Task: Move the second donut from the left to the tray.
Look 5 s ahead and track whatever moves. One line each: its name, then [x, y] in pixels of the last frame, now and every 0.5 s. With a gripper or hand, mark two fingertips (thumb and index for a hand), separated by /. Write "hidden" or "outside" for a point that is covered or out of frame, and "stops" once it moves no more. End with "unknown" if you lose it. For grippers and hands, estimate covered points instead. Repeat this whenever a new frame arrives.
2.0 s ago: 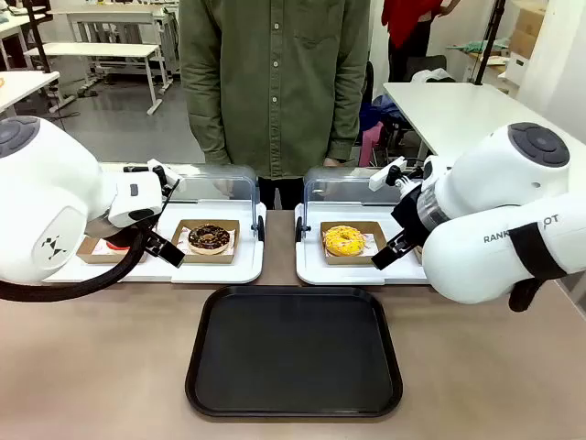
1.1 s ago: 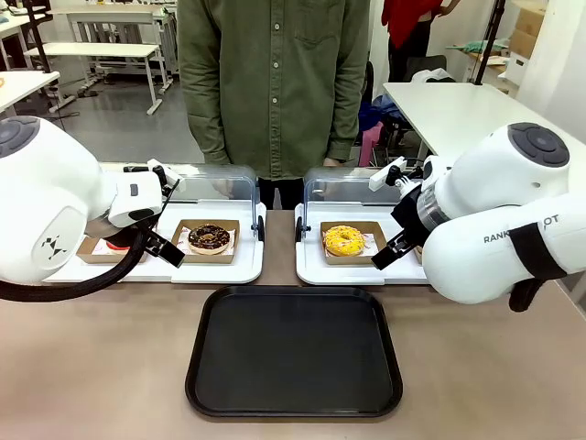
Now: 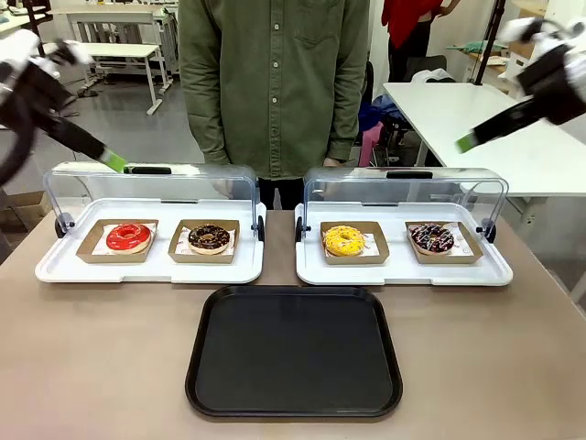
robot's left gripper: [117, 166]/[103, 156] [35, 163]/[44, 152] [32, 165]/[42, 153] [24, 167]/[33, 156] [3, 160]/[18, 150] outside/[3, 143] stops
robot's right gripper: [495, 137]/[466, 146] [556, 144]/[545, 154] [556, 149]/[546, 159] [559, 151]/[549, 159] [569, 149]/[562, 156] stops

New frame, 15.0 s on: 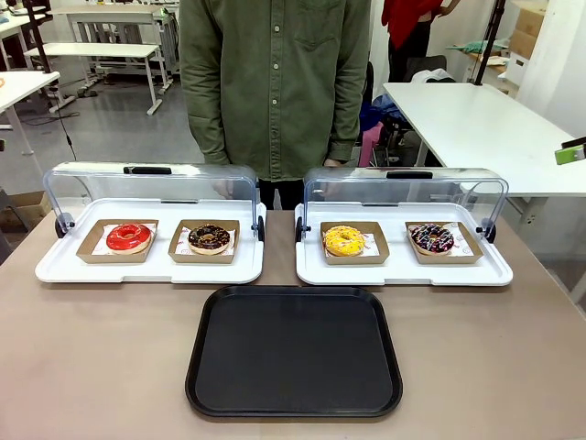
hand on the left: [232, 192]/[227, 197] [232, 192]/[227, 197] [232, 192]/[228, 197] [232, 192]/[228, 197] [232, 192]/[227, 197] [231, 192]/[226, 197] [225, 192]/[221, 197] stops

